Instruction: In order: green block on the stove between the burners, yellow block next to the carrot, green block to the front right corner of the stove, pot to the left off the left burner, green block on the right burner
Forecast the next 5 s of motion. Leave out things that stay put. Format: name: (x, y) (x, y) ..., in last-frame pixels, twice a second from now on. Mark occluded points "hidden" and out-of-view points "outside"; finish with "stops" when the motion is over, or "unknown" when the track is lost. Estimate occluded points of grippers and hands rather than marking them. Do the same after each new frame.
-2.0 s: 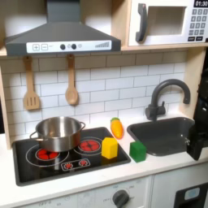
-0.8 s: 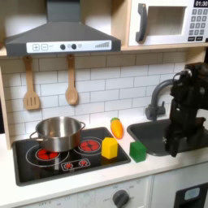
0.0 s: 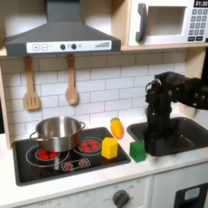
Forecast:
green block: (138, 151) (138, 151) (138, 151) (138, 151) (138, 151) (138, 151) (140, 149) (136, 147) (127, 146) (117, 146) (100, 150)
gripper: (159, 147) (150, 149) (145, 147) (142, 148) (141, 154) (141, 155) (142, 154) (140, 142) (130, 140) (118, 151) (101, 155)

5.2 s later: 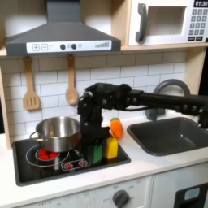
green block: (93, 152) (79, 154) (79, 157) (80, 158) (80, 158) (80, 158) (80, 157) (80, 157) stops
gripper: (93, 156) (79, 158) (81, 163) (81, 163) (81, 163) (80, 151) (80, 144) (80, 145) (83, 146) (88, 143) (93, 141)

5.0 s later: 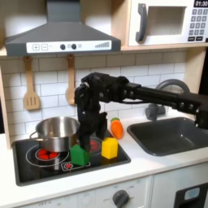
gripper: (93, 141) (102, 135) (109, 131) (106, 134) (105, 141) (111, 140) (113, 140) (112, 141) (112, 146) (111, 149) (111, 149)

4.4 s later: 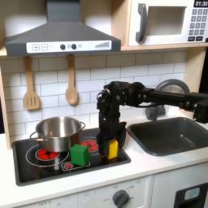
yellow block: (110, 148) (110, 148) (110, 148) (104, 142) (98, 137) (97, 135) (97, 134) (100, 133) stops
gripper: (111, 149) (111, 149) (111, 148) (105, 143) (99, 138) (99, 135) (99, 135) (106, 136) (110, 129) (114, 124) (109, 131)

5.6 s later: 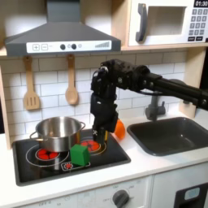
green block: (80, 155) (80, 155) (80, 155) (80, 156) (79, 157) (79, 157) (78, 157) (78, 152) (86, 147) (96, 146) (106, 145)
gripper: (104, 135) (90, 138) (82, 144) (81, 148) (79, 153) (78, 155) (78, 156) (79, 147) (77, 136) (95, 139) (107, 142)

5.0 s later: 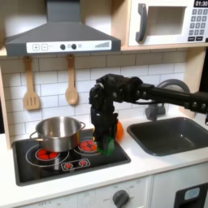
green block: (106, 145) (115, 148) (118, 149) (116, 150) stops
gripper: (107, 142) (117, 145) (119, 147) (117, 147) (117, 148) (116, 151) (118, 146) (121, 135) (118, 130) (103, 133) (88, 136)

